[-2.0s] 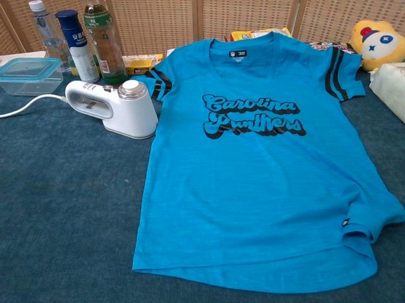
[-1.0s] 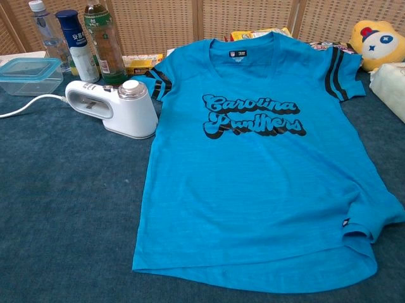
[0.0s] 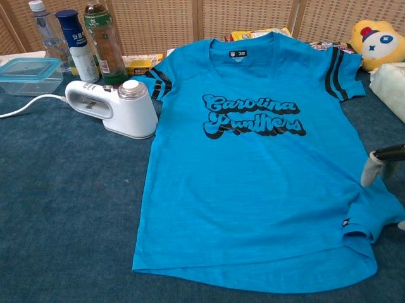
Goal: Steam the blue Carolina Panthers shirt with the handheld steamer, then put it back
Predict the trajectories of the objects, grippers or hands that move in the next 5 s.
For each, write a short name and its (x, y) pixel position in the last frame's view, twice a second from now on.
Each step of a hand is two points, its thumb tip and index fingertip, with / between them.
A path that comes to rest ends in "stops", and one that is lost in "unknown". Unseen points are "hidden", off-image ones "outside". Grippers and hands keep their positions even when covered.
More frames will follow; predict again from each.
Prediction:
left robot hand: outside outside outside outside outside outside outside (13, 99)/(41, 58) (54, 99)/(80, 62) (92, 104)/(120, 71) (107, 106)/(132, 77)
right robot hand: (399, 225)/(364, 184) (391, 230)/(359, 191) (386, 231)/(358, 194) (384, 228)/(361, 197) (365, 213)/(357, 199) (359, 207)/(353, 196) (358, 202)/(353, 192) (358, 195)/(355, 185) (357, 192)/(354, 182) (360, 188)/(358, 179) (363, 186)/(361, 176)

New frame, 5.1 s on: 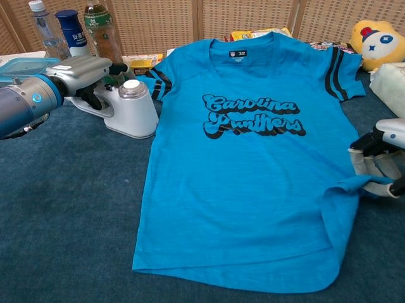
white handheld steamer: (118, 109) (117, 111) (113, 112) (112, 110) (129, 104) (171, 124) (208, 142) (236, 159) (224, 155) (203, 148) (208, 156)
left robot hand: (109, 106)/(134, 78) (109, 113)/(125, 90) (101, 110)/(110, 88) (96, 105)/(103, 84) (111, 101)/(116, 78) (153, 119)/(159, 97) (190, 136)/(198, 115) (215, 149)/(226, 129) (204, 142)/(216, 124) (185, 137)/(195, 120) (191, 144)/(201, 127)
right robot hand: (363, 186)/(361, 175) (363, 183)/(361, 173) (362, 182)/(360, 172) (365, 181)/(363, 170) (364, 181)/(362, 170) (365, 178)/(362, 167) (371, 175)/(369, 164) stops

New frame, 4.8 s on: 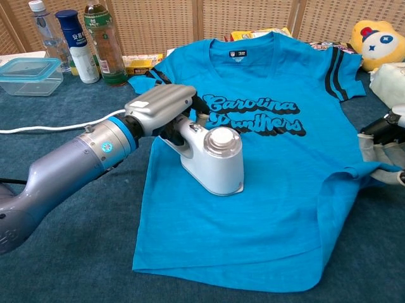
white handheld steamer: (208, 154) (210, 159) (195, 151) (196, 157) (202, 156) (201, 140) (197, 128) (196, 122) (212, 127) (234, 139) (242, 149)
left robot hand: (190, 142)/(200, 125) (193, 146)/(204, 130) (178, 140)/(189, 124) (179, 145)/(190, 130) (186, 144)/(197, 128) (186, 128)/(195, 112) (183, 118)/(191, 102) (183, 116)/(189, 97) (198, 119)/(206, 100) (218, 130)/(227, 112) (224, 139)/(235, 121)
right robot hand: (371, 174)/(369, 162) (371, 172)/(370, 161) (369, 172)/(368, 161) (368, 172)/(366, 160) (369, 171)/(368, 159) (371, 167)/(370, 156) (375, 164)/(374, 153) (377, 163)/(376, 151) (378, 163)/(377, 151) (382, 160)/(381, 148) (382, 160)/(380, 148)

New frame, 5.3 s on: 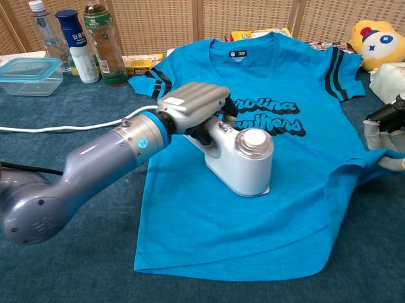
white handheld steamer: (234, 154) (204, 160) (196, 169) (187, 185) (155, 146) (115, 110) (105, 106) (107, 113) (107, 115) (106, 116) (102, 114)
left robot hand: (216, 141)/(228, 126) (186, 147)/(199, 131) (176, 156)/(190, 141) (165, 170)/(181, 156) (134, 134)/(146, 118) (99, 103)/(107, 82) (92, 101)/(96, 80) (95, 110)/(98, 91) (94, 112)/(103, 83) (92, 112)/(109, 69) (87, 108)/(104, 57)
right robot hand: (378, 162)/(375, 150) (369, 164)/(365, 153) (364, 166)/(359, 155) (359, 167)/(354, 157) (359, 168)/(354, 158) (360, 170)/(355, 159) (359, 168)/(355, 158) (357, 167)/(354, 156) stops

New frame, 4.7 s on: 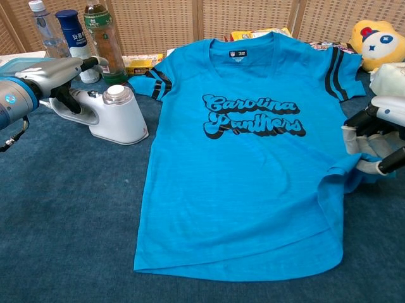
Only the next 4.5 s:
white handheld steamer: (106, 116) (100, 114) (92, 117) stops
left robot hand: (90, 112)/(107, 64) (85, 106)/(103, 52) (73, 110)/(93, 58) (75, 112)/(95, 61) (42, 113)/(67, 54) (22, 114)/(51, 49) outside outside outside outside
right robot hand: (356, 165)/(352, 154) (354, 165)/(351, 155) (354, 168)/(351, 157) (355, 168)/(351, 158) (373, 173)/(346, 148) (392, 177)/(350, 130) (404, 184)/(368, 112) outside outside outside

